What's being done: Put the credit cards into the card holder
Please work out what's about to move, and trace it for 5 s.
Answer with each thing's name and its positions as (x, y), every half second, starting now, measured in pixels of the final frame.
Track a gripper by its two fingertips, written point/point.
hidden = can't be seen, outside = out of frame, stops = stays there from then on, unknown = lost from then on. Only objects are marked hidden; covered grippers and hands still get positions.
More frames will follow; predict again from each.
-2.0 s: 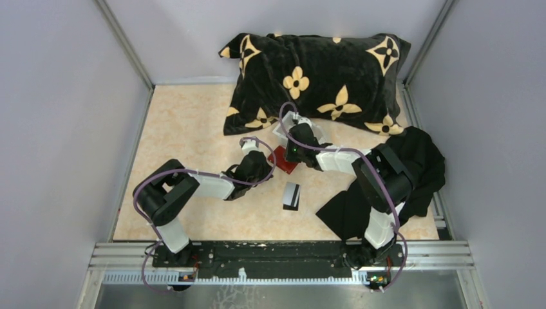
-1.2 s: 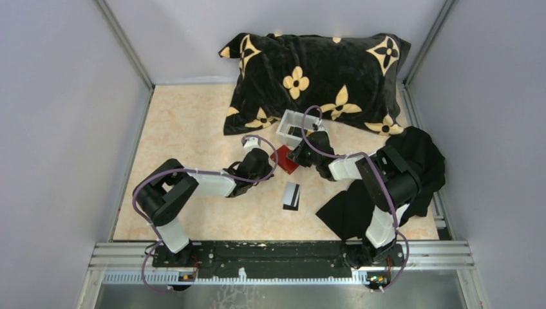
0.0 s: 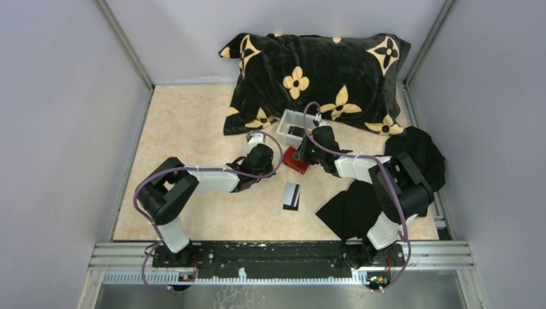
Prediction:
robot's left gripper: (272, 166)/(272, 166) (273, 166)/(273, 166) (280, 167)/(280, 167) (286, 167)/(286, 167) (285, 165)/(285, 165) (277, 159)/(277, 159) (275, 161)/(275, 161) (277, 164)/(277, 164) stops
robot's right gripper: (294, 155)/(297, 156) (295, 149)/(299, 150) (302, 153)/(307, 154) (304, 148)/(309, 149) (304, 149)/(309, 150) (305, 162)/(310, 163) (302, 151)/(308, 152) (297, 154)/(304, 155) (296, 158)/(303, 158) (298, 157)/(303, 157) (298, 154)/(302, 154)

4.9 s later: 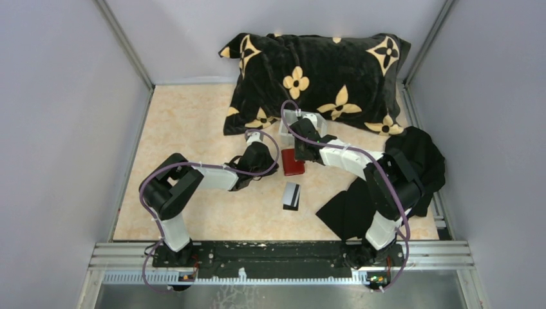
robot's right gripper: (298, 154)/(302, 154) (297, 156)/(301, 156) (299, 156)/(300, 156) (298, 156)/(298, 156) (297, 156)/(297, 156) (296, 157)/(296, 157) (294, 157)/(294, 157) (293, 157)/(293, 157) (291, 158)/(291, 158) (293, 162)/(294, 162) (292, 163)/(292, 163)

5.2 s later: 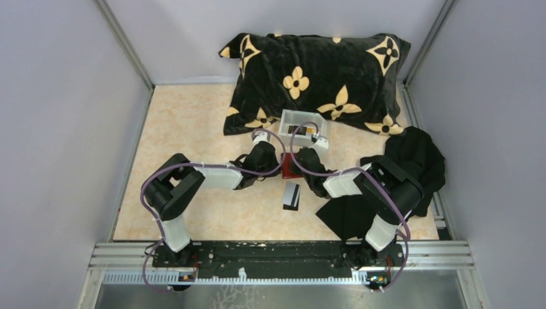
red card holder: (292, 166) (292, 166) (292, 166) (292, 166) (294, 165) (296, 165) (299, 164) (303, 164) (306, 167) stops
robot's left gripper: (282, 168)/(282, 168) (283, 170)/(283, 170) (288, 164)/(288, 164) (301, 149)/(301, 149) (304, 158)/(304, 158) (300, 157)/(300, 157) (306, 155)/(306, 155) (298, 160)/(298, 160) (294, 162)/(294, 162) stops
robot's right gripper: (292, 164)/(292, 164) (294, 164)/(294, 164) (294, 164)/(294, 164) (294, 164)/(294, 164) (299, 162)/(299, 162) (299, 162)/(299, 162) (304, 161)/(304, 161) (303, 158)/(304, 160) (303, 160)/(307, 163) (303, 162)/(308, 164) (309, 152)/(313, 153)

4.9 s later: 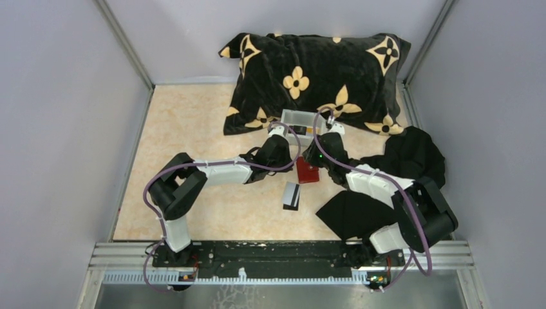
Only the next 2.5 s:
red card holder: (307, 169) (307, 169) (307, 169) (298, 168) (292, 167) (292, 167)
robot's left gripper: (293, 163)/(293, 163) (291, 168)/(291, 168) (293, 171)/(293, 171) (290, 167)/(290, 167) (276, 167)/(276, 167) (253, 147)/(268, 145)
robot's right gripper: (305, 153)/(309, 154) (324, 161)/(326, 161) (323, 169)/(324, 169) (313, 167)/(313, 167) (305, 167)/(305, 167) (310, 151)/(326, 152)

